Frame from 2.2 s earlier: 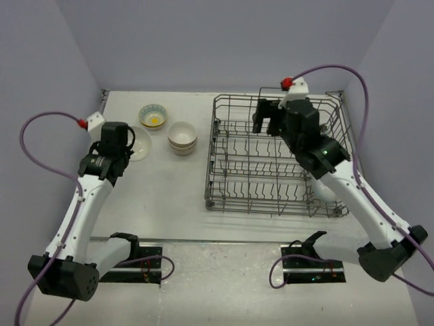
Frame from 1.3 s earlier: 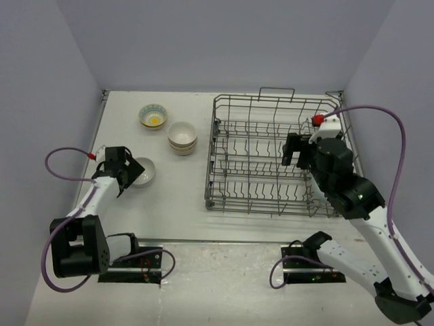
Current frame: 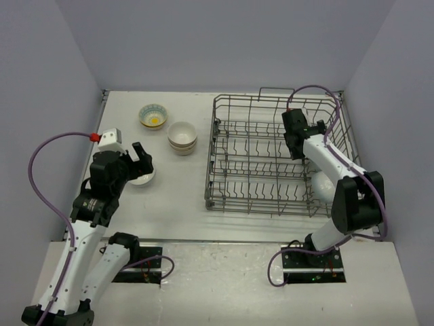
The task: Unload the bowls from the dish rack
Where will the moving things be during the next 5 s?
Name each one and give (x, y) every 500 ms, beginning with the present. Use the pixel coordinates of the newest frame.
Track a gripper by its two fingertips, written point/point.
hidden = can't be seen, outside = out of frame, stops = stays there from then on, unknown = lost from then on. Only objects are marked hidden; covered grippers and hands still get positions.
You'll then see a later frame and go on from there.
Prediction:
white bowl: (319, 159) (319, 159) (320, 159) (321, 157) (322, 156) (323, 155) (323, 154) hidden hidden hidden (240, 136)
robot's left gripper: (125, 162)/(150, 156) (128, 162)/(152, 157) (129, 161)/(154, 157) (131, 160)/(156, 157) (132, 160)/(157, 158) (134, 161)/(158, 158) (134, 161)/(159, 158) (135, 161)/(160, 159) (142, 157)/(166, 156) (216, 127)/(242, 134) (224, 130)/(226, 131)
robot's right gripper: (306, 155)/(329, 147) (311, 156)/(333, 148) (319, 153)/(338, 147) (327, 152)/(339, 148) (334, 151)/(338, 150) (338, 150)/(339, 150) (339, 145)/(340, 144) (341, 132)/(342, 131) (322, 121)/(323, 121) (272, 126)/(273, 126) (259, 134)/(260, 134)

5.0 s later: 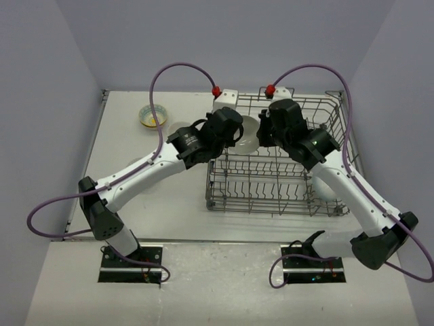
white bowl: (243, 135) (185, 143) (127, 151) (133, 164) (138, 167) (139, 169) (140, 170) (141, 170) (140, 169) (142, 170) (143, 172)
robot's left gripper: (223, 130)/(227, 130) (183, 130)/(184, 129) (112, 162)/(113, 162) (122, 171)/(122, 171) (127, 177)/(128, 176) (128, 178)/(129, 177) (127, 177)/(130, 175) (127, 179)/(131, 176) (125, 177)/(127, 176) (127, 178)/(128, 177) (120, 183)/(137, 171)
robot's right gripper: (260, 133)/(260, 133) (249, 134)/(275, 133) (267, 147)/(292, 144) (267, 151)/(292, 147) stops

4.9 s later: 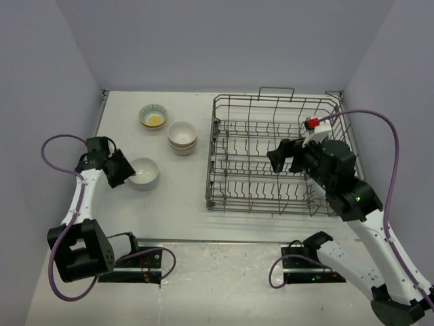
white bowl: (326, 185) (326, 185) (326, 185) (327, 185) (328, 185) (329, 184) (329, 181) (324, 171) (304, 152) (257, 139) (224, 137)
robot's left gripper: (124, 181)/(134, 174) (104, 157)/(127, 145) (125, 162)/(150, 156) (132, 162)/(157, 158) (135, 162)/(159, 159) (136, 162)/(161, 160) (138, 163)/(163, 160) (138, 163)/(163, 161) (140, 162)/(165, 161) (199, 134)/(224, 139) (203, 137)/(212, 137)
robot's right gripper: (269, 152)/(293, 146) (278, 152)/(305, 150) (300, 174)/(325, 170) (311, 181)/(335, 176) (320, 180)/(344, 174) (329, 178)/(343, 174) (341, 178)/(344, 177) (345, 173)/(346, 172) (340, 150)/(341, 150) (264, 130)/(266, 130) (236, 135)/(238, 134)

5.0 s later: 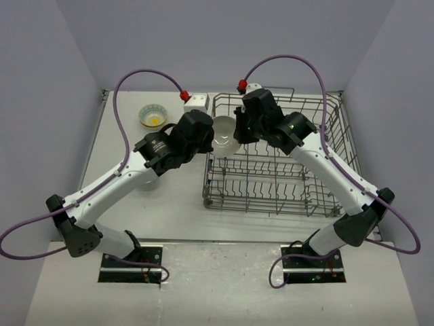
white bowl: (224, 137) (192, 138) (143, 141) (143, 153) (142, 166) stops
robot's left gripper: (205, 138)/(210, 138) (183, 136)/(183, 136) (130, 166)/(130, 166) (125, 173)/(126, 173) (127, 178)/(128, 177) (123, 180)/(136, 173) (106, 165)/(130, 153) (89, 164)/(118, 154) (84, 172)/(114, 162) stops
robot's right gripper: (236, 135)/(237, 135) (227, 135)/(253, 131) (258, 152)/(282, 147) (255, 153)/(278, 146) (254, 153)/(277, 146) (254, 153)/(277, 146) (259, 150)/(284, 144) (315, 161)/(345, 160) (324, 177)/(353, 177) stops

